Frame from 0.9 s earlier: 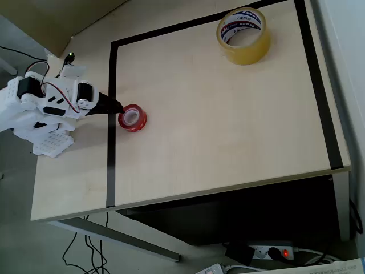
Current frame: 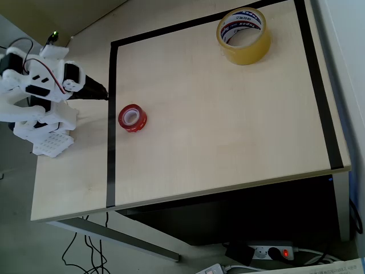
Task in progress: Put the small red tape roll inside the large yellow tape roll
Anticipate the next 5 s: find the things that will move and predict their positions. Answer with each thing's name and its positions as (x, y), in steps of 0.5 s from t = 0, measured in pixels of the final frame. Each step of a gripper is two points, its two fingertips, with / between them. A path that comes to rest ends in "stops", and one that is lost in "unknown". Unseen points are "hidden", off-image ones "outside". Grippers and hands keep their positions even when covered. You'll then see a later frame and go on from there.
small red tape roll: (132, 118) (136, 118) (139, 117) (144, 116) (156, 116) (168, 116) (171, 116) (171, 116) (166, 98) (161, 76) (165, 35)
gripper: (108, 96)/(108, 96) (113, 111)/(113, 111) (126, 118)/(126, 118) (143, 116)/(143, 116) (173, 112)/(173, 112) (147, 106)/(147, 106) (140, 115)/(160, 109) (140, 121)/(167, 114) (154, 129)/(163, 127) (155, 113)/(159, 111) (163, 45)/(164, 40)

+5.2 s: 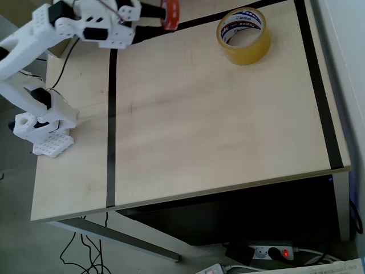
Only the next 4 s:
small red tape roll: (170, 14) (207, 11) (220, 24) (229, 27) (238, 29) (248, 32) stops
gripper: (174, 27)/(175, 22) (209, 25)/(211, 20) (219, 39)/(222, 35) (219, 39)/(225, 29) (210, 53)/(220, 40) (162, 59)/(162, 59) (133, 67)/(133, 67) (128, 92)/(128, 92) (122, 114)/(122, 114)

